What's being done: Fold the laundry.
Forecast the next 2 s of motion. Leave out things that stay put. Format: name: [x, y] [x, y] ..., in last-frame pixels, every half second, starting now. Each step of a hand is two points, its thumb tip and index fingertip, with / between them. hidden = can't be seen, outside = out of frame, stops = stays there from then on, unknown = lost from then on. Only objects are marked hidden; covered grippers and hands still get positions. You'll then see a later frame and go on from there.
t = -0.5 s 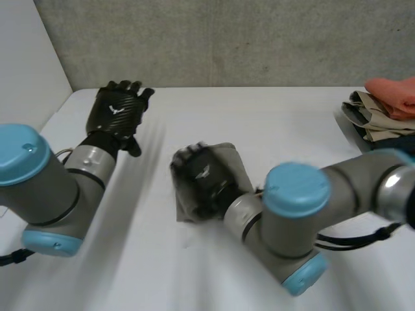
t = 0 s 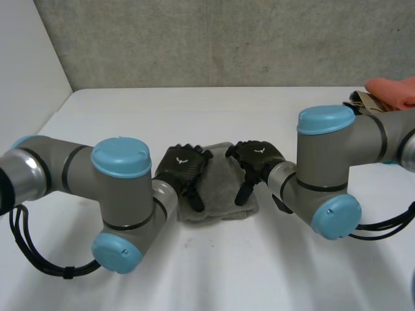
folded gray towel: [213, 184] [213, 184] [209, 181] [219, 172] [252, 162]
left robot hand: [199, 209]/[211, 155] [201, 178]/[237, 113] [208, 189]/[262, 121] [204, 186]/[256, 119] [198, 181]/[249, 115]
right robot hand: [239, 202]/[228, 154] [247, 201]/[229, 145] [233, 216]/[211, 172] [242, 190]/[222, 157] [278, 174]/[258, 141]

